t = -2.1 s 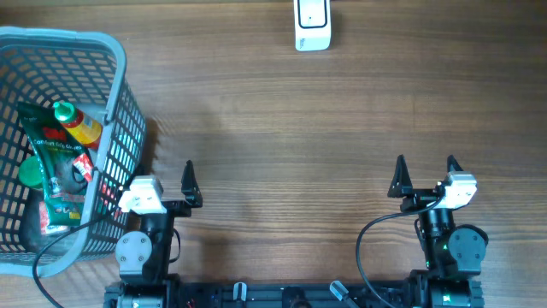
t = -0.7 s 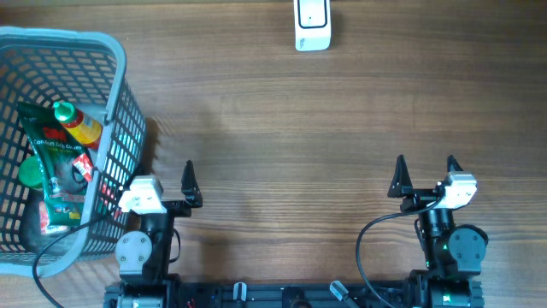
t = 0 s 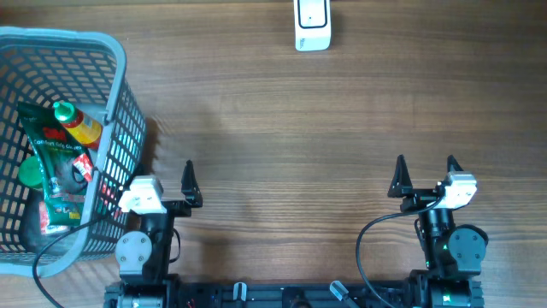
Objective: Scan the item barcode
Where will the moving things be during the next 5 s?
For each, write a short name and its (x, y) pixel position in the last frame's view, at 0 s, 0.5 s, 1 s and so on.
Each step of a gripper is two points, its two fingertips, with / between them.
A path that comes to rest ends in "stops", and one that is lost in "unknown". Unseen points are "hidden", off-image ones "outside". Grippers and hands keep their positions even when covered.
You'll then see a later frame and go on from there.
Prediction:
red sauce bottle with yellow label and green cap: (79, 125) (79, 125) (79, 125) (79, 125) (79, 125) (79, 125) (79, 125) (79, 125) (79, 125) (68, 117) (39, 88)
robot's left gripper: (143, 164)/(188, 162) (126, 151)/(180, 157) (114, 113)/(174, 122) (115, 45)/(177, 59) (51, 21)/(122, 11) (19, 1)/outside outside/(0, 73) (49, 134)/(48, 89) (74, 132)/(78, 91) (73, 130)/(75, 116) (4, 97)/(2, 77)

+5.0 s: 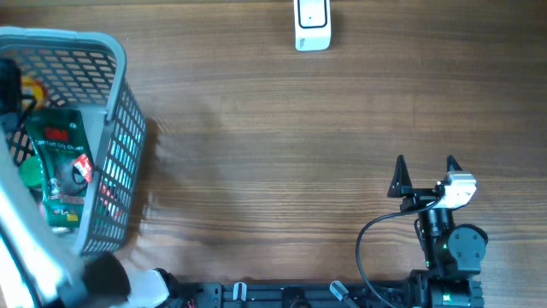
red sauce bottle with yellow label and green cap: (28, 91) (191, 50) (290, 120) (290, 124) stops
green 3M gloves packet: (61, 166) hidden (59, 164) (59, 164) (59, 164) (59, 164) (59, 164) (49, 156) (32, 142) (43, 104) (165, 79)
robot's left gripper: (8, 102)/(7, 82) (162, 67)/(172, 50) (278, 111)/(294, 106) (274, 119)/(310, 114) (195, 49)/(246, 28) (12, 140)/(43, 88) (37, 197)/(68, 157) (43, 210)/(66, 169) (89, 184)/(90, 183) outside (195, 103)/(196, 102)

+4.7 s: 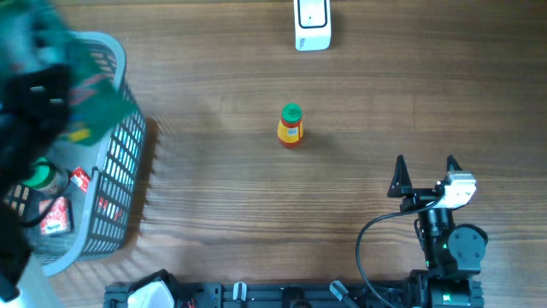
green 3M gloves packet: (64, 73) (232, 84) (249, 133) (258, 162) stops
light teal wipes packet: hidden hidden hidden hidden hidden hidden hidden (26, 80) (139, 72) (278, 116) (327, 142)
robot's left gripper: (71, 68)/(71, 67) (237, 117)/(238, 117) (273, 168)/(290, 156) (213, 144)/(250, 116) (29, 136)/(50, 83) (83, 177)/(90, 136) (118, 183)/(121, 153) (75, 136)/(75, 135) (128, 88)/(128, 88) (305, 113)/(305, 113) (326, 148)/(326, 147)

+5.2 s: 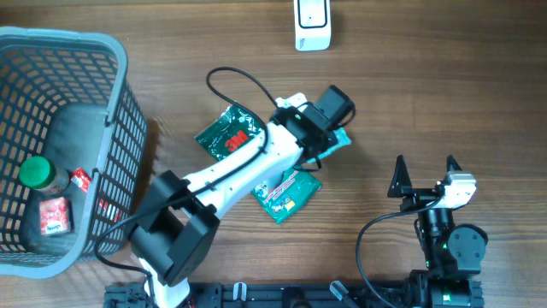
light teal wipes packet: (323, 147) (309, 99) (307, 121) (306, 142) (305, 148) stops
red stick sachet: (96, 194) (96, 194) (96, 194) (96, 194) (96, 194) hidden (96, 194) (96, 194) (96, 194) (96, 196) (74, 176)
small jar with green lid: (43, 175) (43, 175) (43, 175) (43, 175) (43, 175) (43, 175) (43, 175) hidden hidden hidden (37, 201)
small pink tissue pack: (54, 216) (54, 216) (54, 216) (54, 216) (54, 216) (54, 216) (54, 216) (54, 216) (54, 216) (57, 229) (57, 232)
robot's left gripper: (313, 142)/(313, 142) (292, 108)/(293, 108) (301, 139)/(301, 139) (307, 152)/(310, 150) (290, 111)/(338, 93) (44, 156)/(73, 101) (42, 188)/(57, 153) (86, 210)/(103, 183) (97, 215)/(107, 199) (106, 207)/(107, 206) (88, 188)/(89, 188)

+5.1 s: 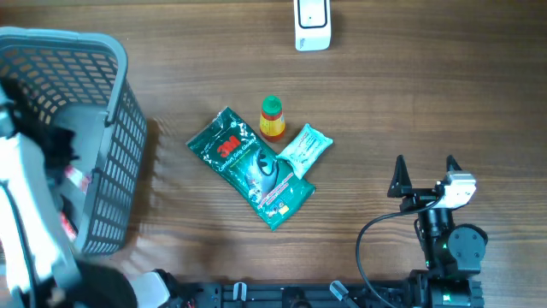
red stick sachet: (68, 171) (47, 114) hidden hidden (348, 154) stops
small jar with green lid: (37, 201) hidden (37, 201) (37, 201) (37, 201) (37, 201) (37, 201) (36, 200) (35, 200) (39, 198) (49, 195)
robot's left gripper: (62, 163)/(62, 162) (104, 101)/(104, 101) (306, 116)/(306, 116) (337, 153)/(346, 154) (232, 51)/(280, 43) (47, 159)/(85, 110) (22, 213)/(21, 162) (11, 228)/(23, 182) (22, 222)/(35, 180) (31, 217)/(41, 187) outside

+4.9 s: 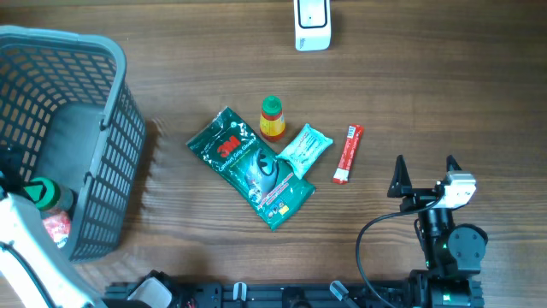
small jar with green lid: (49, 195) (49, 195) (49, 195) (39, 186) (57, 93) (238, 120) (320, 163) (323, 163) (323, 157) stops
robot's left gripper: outside (19, 209)/(34, 165) (45, 212)/(58, 171) (31, 197)/(42, 167) (31, 102)/(45, 71) (231, 122)/(260, 113) (318, 168)/(346, 166) (309, 160)/(338, 154) (290, 92)/(343, 81) (38, 149)/(60, 88) (25, 217)/(10, 174)

